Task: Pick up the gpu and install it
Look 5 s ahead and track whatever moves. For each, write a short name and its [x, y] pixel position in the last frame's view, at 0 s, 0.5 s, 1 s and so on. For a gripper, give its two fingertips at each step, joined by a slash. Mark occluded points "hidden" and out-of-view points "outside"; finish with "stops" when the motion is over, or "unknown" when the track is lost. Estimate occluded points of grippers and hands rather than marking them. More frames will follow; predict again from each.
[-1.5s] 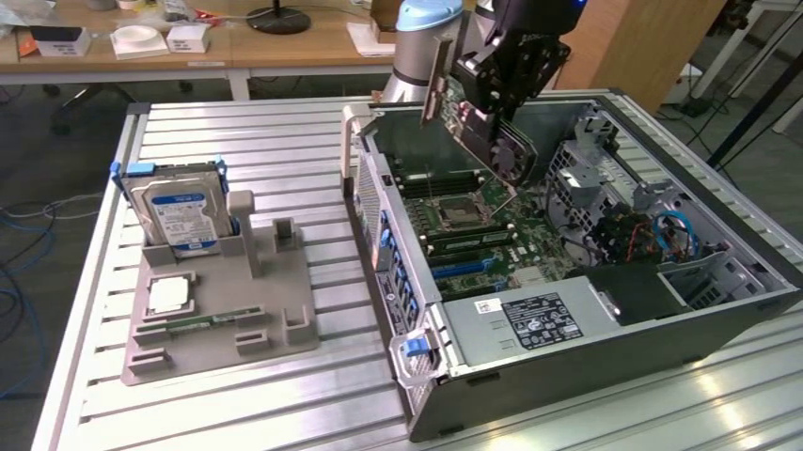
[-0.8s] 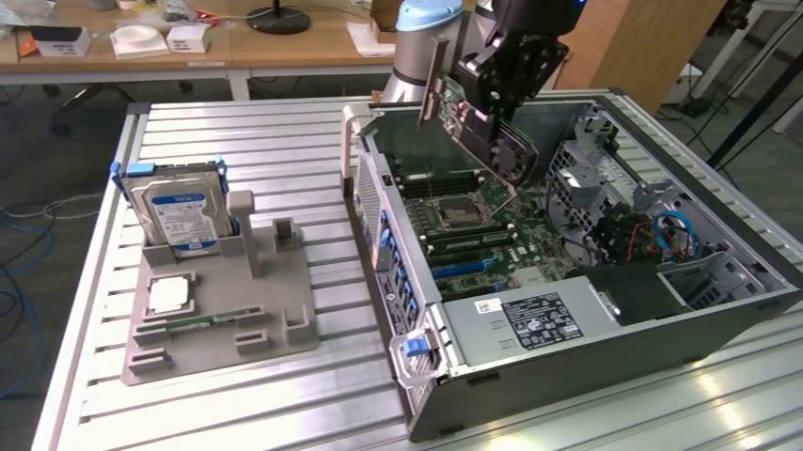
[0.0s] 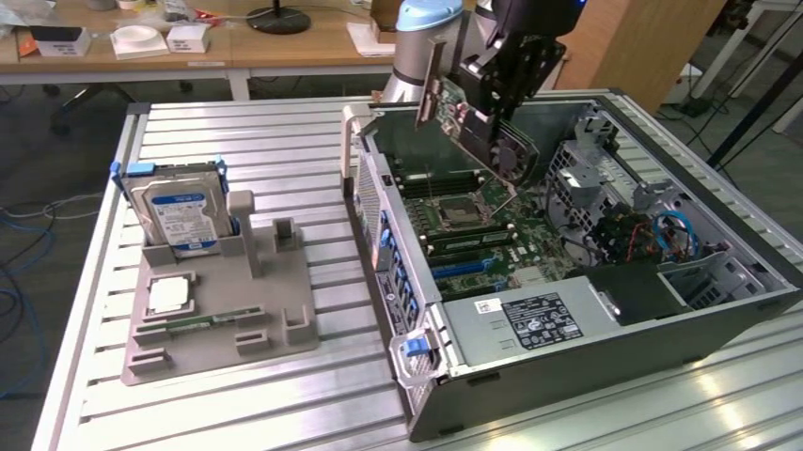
gripper: [492, 133]/[482, 138] [492, 133]/[482, 138] [491, 133]/[482, 138] [491, 134]/[482, 139] [490, 134]/[482, 140] [488, 136]/[481, 142] [490, 136]/[483, 143] [495, 136]/[489, 142] [494, 136]/[490, 143] [498, 136]/[494, 144] [504, 136]/[500, 144]

